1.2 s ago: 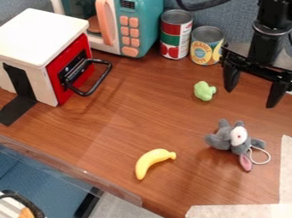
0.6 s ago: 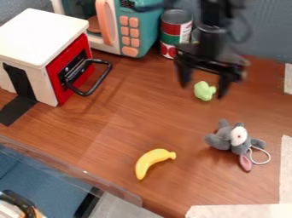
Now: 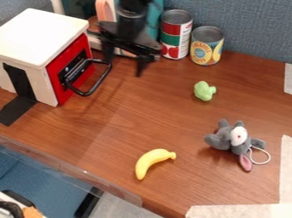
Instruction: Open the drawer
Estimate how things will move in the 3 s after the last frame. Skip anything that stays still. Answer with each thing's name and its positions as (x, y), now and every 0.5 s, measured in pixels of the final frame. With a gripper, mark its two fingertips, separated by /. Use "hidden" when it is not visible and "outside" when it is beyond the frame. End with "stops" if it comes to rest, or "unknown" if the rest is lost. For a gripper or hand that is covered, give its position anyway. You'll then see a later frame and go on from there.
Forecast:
wooden drawer with red front and black handle: (50, 64) (50, 64) (50, 64) (57, 64) (69, 66) (98, 71) (123, 75)
black robot gripper: (108, 65)/(139, 76) (87, 68)/(116, 81) (90, 81)/(114, 92) (103, 89)/(118, 96) (116, 91)/(124, 95) (149, 97)/(156, 100) (171, 101)/(185, 104)

